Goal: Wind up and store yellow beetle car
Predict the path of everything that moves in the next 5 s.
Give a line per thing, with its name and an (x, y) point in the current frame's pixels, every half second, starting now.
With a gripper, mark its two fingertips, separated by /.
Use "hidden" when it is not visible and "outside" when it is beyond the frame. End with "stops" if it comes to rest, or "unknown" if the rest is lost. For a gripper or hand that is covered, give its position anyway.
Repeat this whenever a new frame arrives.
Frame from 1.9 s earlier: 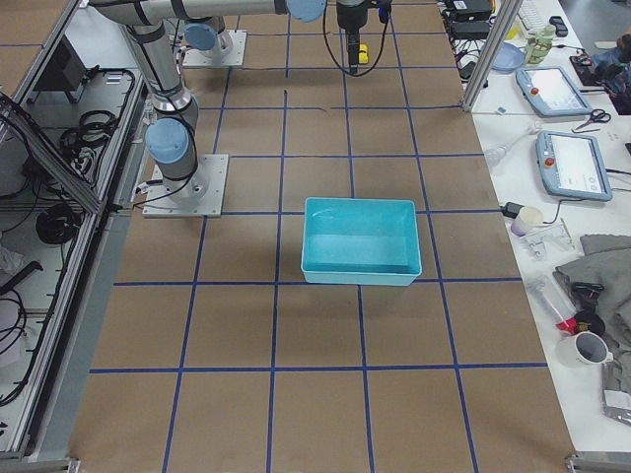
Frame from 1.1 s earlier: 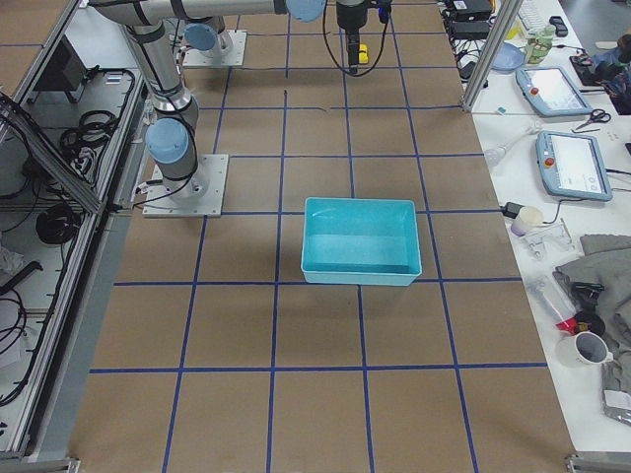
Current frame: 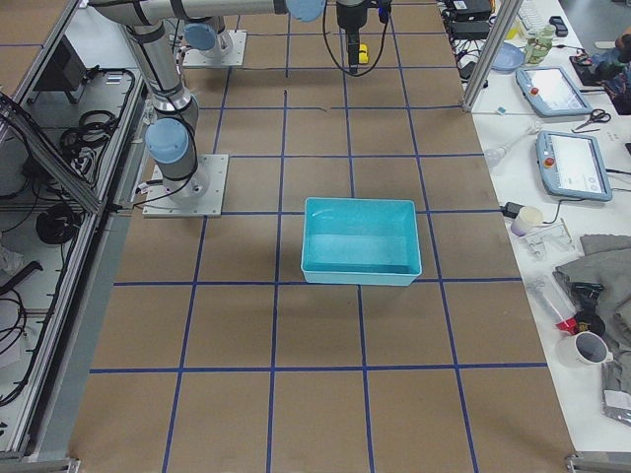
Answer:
robot's left gripper: outside outside outside outside (353, 6)/(344, 16) (365, 24)/(351, 31) (369, 39)/(353, 43) (371, 45)/(354, 46) (372, 49)/(355, 49) (370, 50)/(354, 50) (368, 53)/(353, 53)

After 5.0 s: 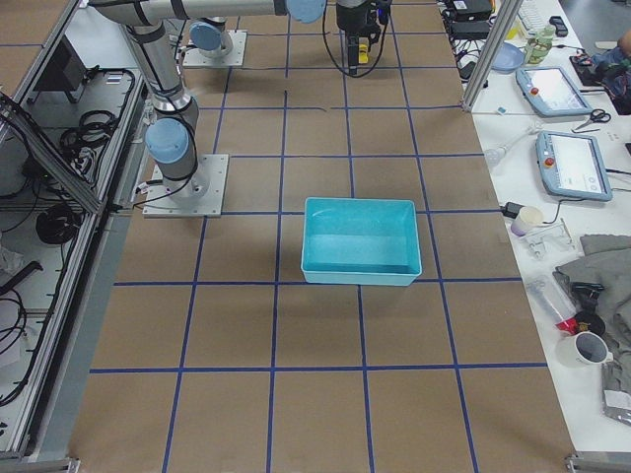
yellow beetle toy car: (363, 53) (363, 53) (362, 51) (360, 47) (359, 41) (359, 44) (359, 48) (360, 68) (363, 122) (365, 175) (366, 189)
robot's left gripper: (368, 53)/(353, 53) (365, 54)/(354, 54) (364, 54)/(355, 54) (362, 49)/(353, 49) (361, 44)/(352, 43) (360, 40)/(351, 40) (362, 39)/(350, 39) (364, 38)/(350, 37) (367, 35)/(353, 35) (367, 29)/(352, 29) (368, 19)/(355, 23)

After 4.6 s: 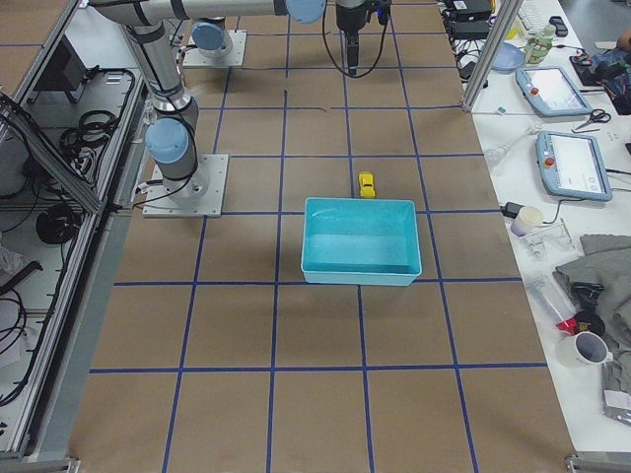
yellow beetle toy car: (366, 184) (367, 190) (367, 195) (368, 198) (368, 198) (368, 198) (368, 198) (368, 198) (368, 198) (371, 189) (376, 174)
robot's left gripper: (367, 26)/(352, 27) (368, 19)/(355, 23) (360, 6)/(354, 14) outside outside stops
robot's right gripper: (351, 56)/(353, 75) (354, 58)/(355, 77) (353, 75)/(362, 94) (358, 99)/(369, 117) (360, 122)/(378, 138) (356, 156)/(377, 169) (354, 183)/(381, 189) (356, 191)/(383, 192) (357, 196)/(381, 197) (363, 195)/(376, 196) (369, 170)/(382, 169)

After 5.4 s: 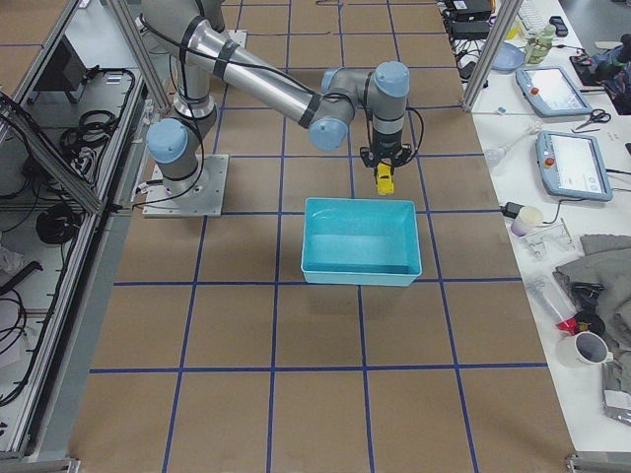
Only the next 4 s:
yellow beetle toy car: (385, 178) (375, 204) (366, 229) (359, 249) stops
robot's right gripper: (377, 173)/(391, 173) (363, 219)/(377, 217) (349, 241)/(363, 240) (348, 231)/(376, 231) (358, 181)/(389, 187) (349, 114)/(378, 126) (341, 65)/(359, 84) (342, 55)/(350, 75) (350, 59)/(356, 78)

